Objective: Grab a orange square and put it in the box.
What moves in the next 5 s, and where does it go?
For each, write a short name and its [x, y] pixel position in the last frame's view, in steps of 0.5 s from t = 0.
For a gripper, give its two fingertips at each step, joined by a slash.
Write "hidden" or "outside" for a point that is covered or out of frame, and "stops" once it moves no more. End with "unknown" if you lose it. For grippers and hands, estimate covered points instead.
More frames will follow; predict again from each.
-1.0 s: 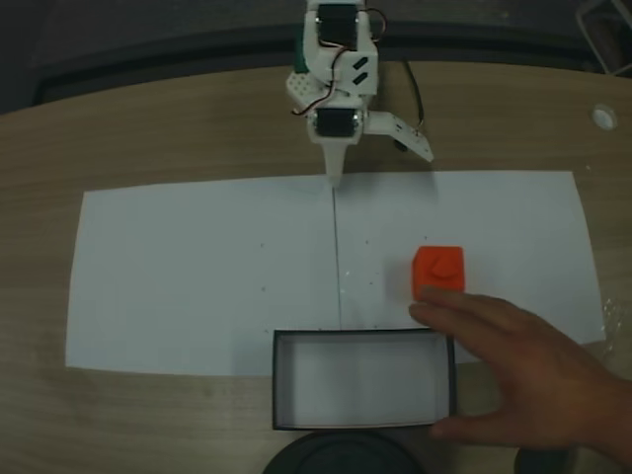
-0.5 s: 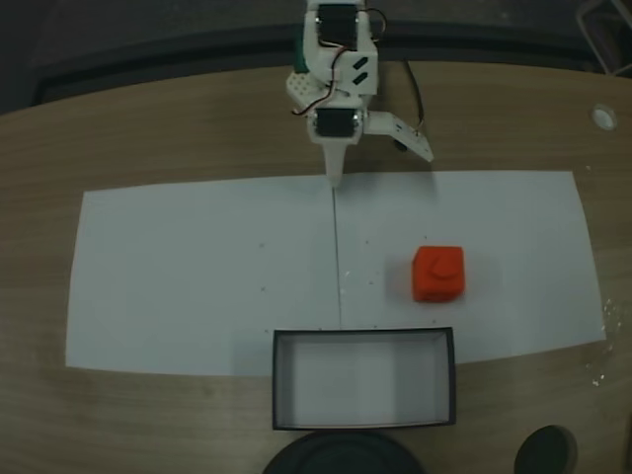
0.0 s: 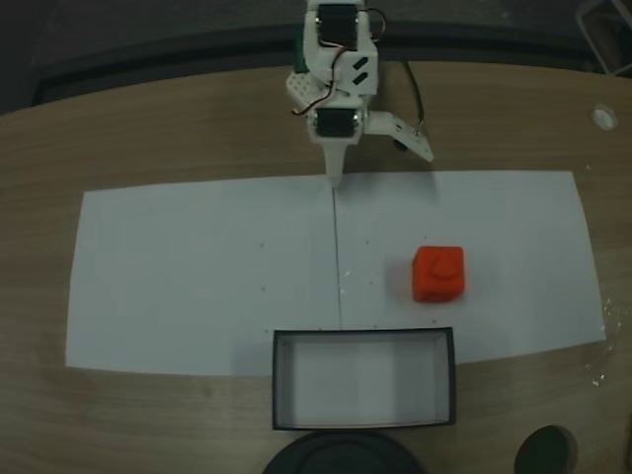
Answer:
orange block: [438, 274] [438, 274] [438, 274] [438, 274] [438, 274] [436, 272] [398, 314] [355, 363] [358, 370] [371, 365] [381, 364]
gripper: [336, 200]/[336, 200] [378, 171]/[371, 170] [454, 228]/[432, 196] [443, 270]/[425, 230] [440, 278]/[424, 240] [439, 281]/[430, 259] [375, 312]/[374, 289] [355, 378]/[357, 352] [351, 370]/[354, 333] [404, 320]/[399, 283] [383, 148]/[383, 147]

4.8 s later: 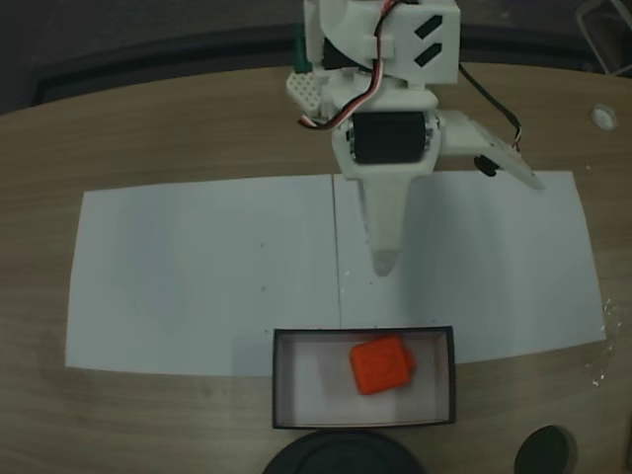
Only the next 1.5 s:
gripper: [393, 246]/[391, 233] [372, 74]/[372, 74] [347, 79]/[347, 79] [347, 211]/[347, 211]

